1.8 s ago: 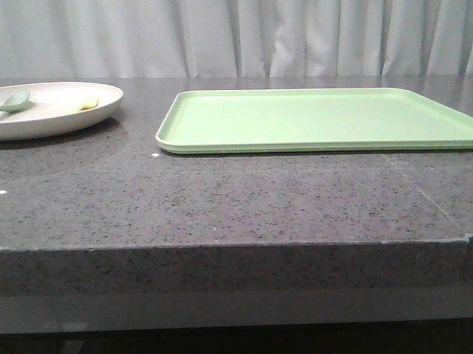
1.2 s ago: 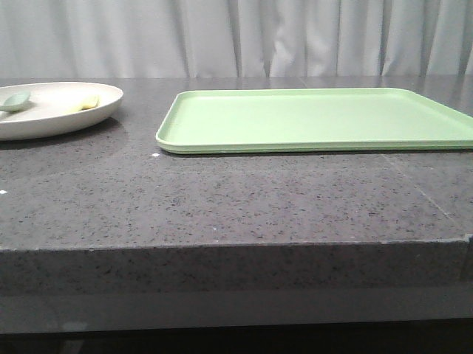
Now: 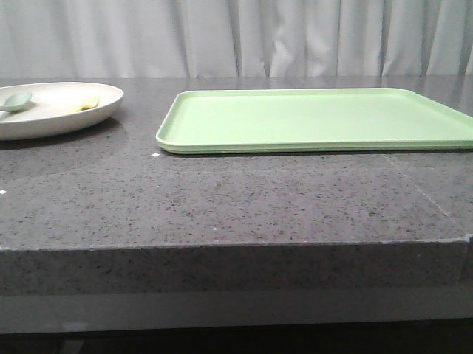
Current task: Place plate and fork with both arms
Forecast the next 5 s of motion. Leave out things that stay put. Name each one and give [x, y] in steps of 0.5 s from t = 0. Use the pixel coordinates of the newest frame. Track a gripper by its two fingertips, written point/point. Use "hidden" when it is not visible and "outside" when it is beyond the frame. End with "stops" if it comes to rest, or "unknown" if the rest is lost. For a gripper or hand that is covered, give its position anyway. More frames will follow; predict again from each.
cream round plate: [38, 110] [38, 110] [38, 110] [38, 110] [38, 110] [38, 110] [38, 110] [38, 110] [40, 109] [70, 102] [115, 90]
yellow plastic fork: [81, 105] [81, 105] [81, 105] [81, 105] [81, 105] [81, 105] [81, 105] [81, 105] [83, 105] [113, 98] [160, 88]
pale green spoon: [9, 104] [9, 104] [9, 104] [9, 104] [9, 104] [9, 104] [9, 104] [9, 104] [12, 103] [42, 95] [87, 84]

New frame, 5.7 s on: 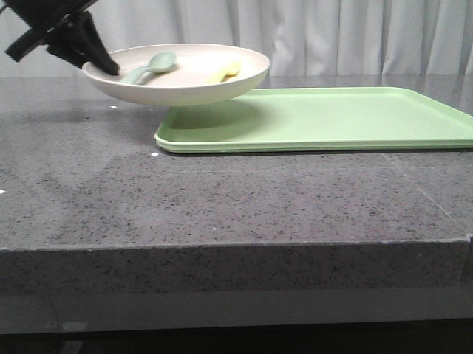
cream round plate: [177, 74] [268, 83] [319, 85] [335, 107] stops
yellow plastic fork: [222, 74] [303, 85] [350, 85] [365, 108] stops
pale green spoon: [148, 69] [234, 77] [278, 81] [291, 103] stops
robot's left gripper: [106, 72]/[108, 71] [186, 81]/[188, 79] [232, 87]/[233, 86] [247, 109]/[250, 108] [225, 93]/[251, 80] outside outside outside stops
robot's right gripper: outside outside outside outside outside outside outside outside [369, 51]/[401, 53] [356, 92]/[386, 93] [355, 103]/[384, 104]

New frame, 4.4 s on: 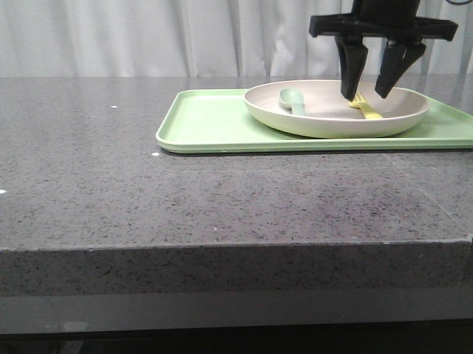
yellow plastic fork: [367, 109] [367, 109] [364, 110] [364, 98] [378, 41] [400, 29] [421, 69] [443, 109] [445, 120] [436, 123] [431, 125]
robot's right gripper: [353, 86]/[383, 87] [358, 101]/[388, 102] [353, 105]/[380, 106] [357, 103]/[369, 103] [356, 31]/[368, 32] outside [457, 73]/[470, 75] [443, 106]/[451, 108] [431, 102]/[458, 106] [467, 39]/outside outside

